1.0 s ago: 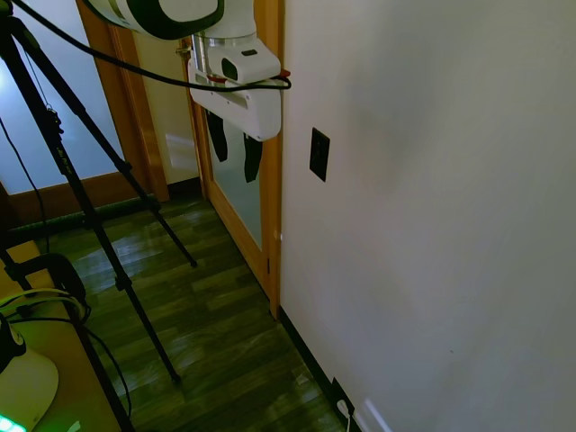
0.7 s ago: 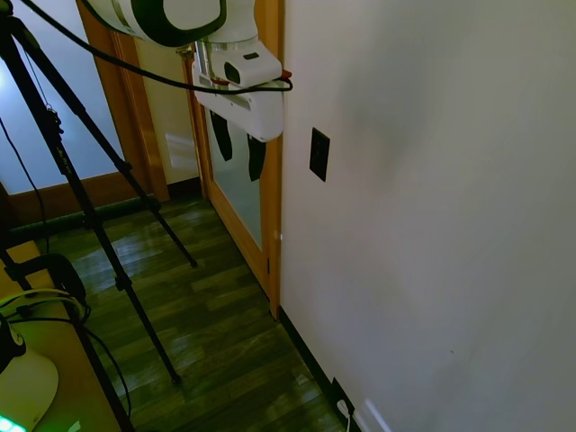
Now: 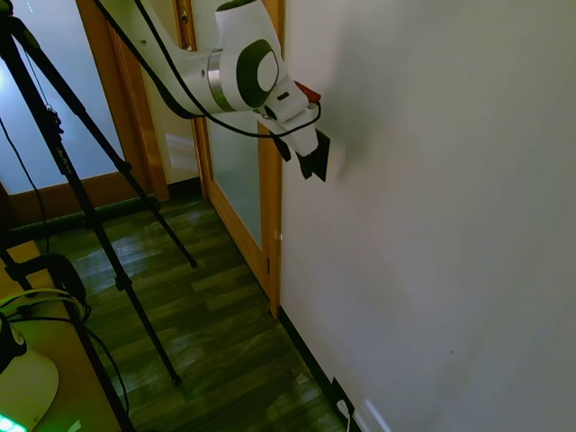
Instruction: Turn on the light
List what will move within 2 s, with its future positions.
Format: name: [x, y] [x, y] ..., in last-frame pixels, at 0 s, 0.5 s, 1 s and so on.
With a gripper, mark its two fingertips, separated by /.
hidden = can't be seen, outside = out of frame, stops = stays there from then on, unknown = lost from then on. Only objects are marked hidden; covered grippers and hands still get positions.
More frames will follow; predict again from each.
robot gripper: [288, 160]/[307, 177] [303, 156]/[321, 172] [309, 158]/[321, 169] [312, 157]/[320, 165] [314, 156]/[320, 160]

